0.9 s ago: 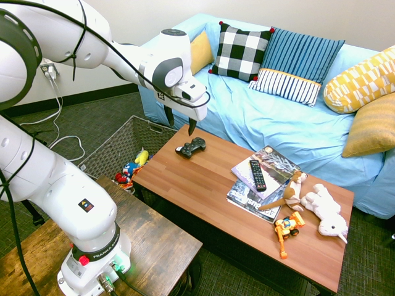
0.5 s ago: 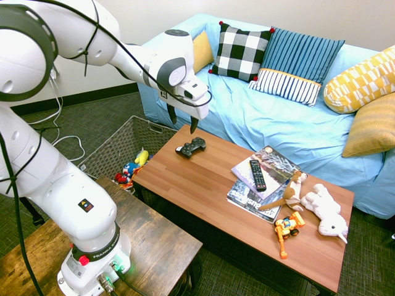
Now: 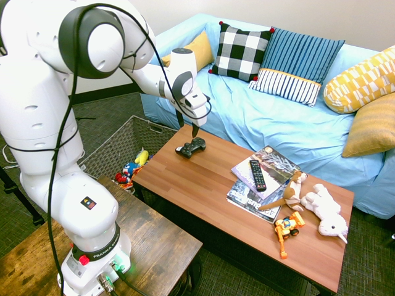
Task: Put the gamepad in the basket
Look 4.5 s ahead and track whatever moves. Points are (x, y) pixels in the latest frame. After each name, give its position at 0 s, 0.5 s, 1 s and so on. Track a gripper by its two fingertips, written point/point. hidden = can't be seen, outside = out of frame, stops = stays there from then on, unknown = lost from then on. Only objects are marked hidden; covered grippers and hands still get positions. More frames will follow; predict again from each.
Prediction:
black gamepad: (191, 147) (191, 147) (191, 147) (191, 147) (191, 147) (191, 147) (173, 126) (143, 119) (133, 123) (125, 142)
gripper: (195, 135)/(183, 125) (198, 142)/(189, 132) (196, 147)/(188, 137) (197, 151)/(190, 142) (197, 153)/(190, 144) (195, 152)/(190, 146) (188, 129)/(183, 124) (153, 121)/(147, 117) (140, 126)/(134, 122) (130, 145)/(125, 141)

